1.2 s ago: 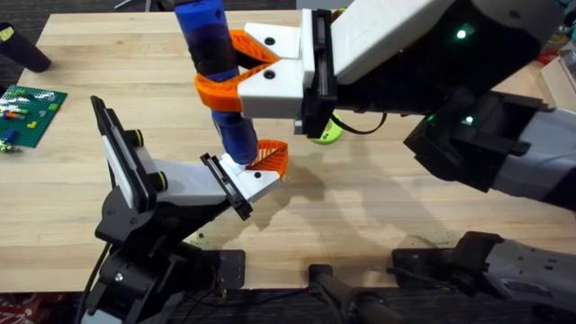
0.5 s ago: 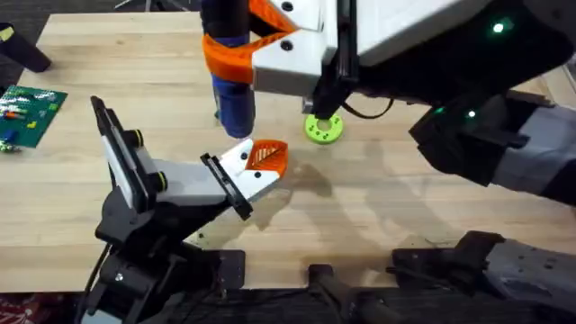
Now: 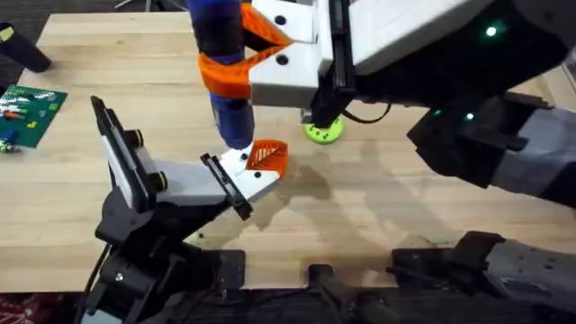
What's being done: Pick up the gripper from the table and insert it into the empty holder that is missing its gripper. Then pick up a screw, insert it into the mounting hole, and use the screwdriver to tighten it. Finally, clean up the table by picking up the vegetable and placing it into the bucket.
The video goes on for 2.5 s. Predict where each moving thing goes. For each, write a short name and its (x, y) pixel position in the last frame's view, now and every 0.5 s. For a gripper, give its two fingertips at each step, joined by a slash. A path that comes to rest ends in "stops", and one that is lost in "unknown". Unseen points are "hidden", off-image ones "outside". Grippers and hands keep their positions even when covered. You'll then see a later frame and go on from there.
right gripper: (200, 59)/(210, 23) (201, 65)/(210, 30) (203, 68)/(211, 34) (203, 67)/(212, 34) stops

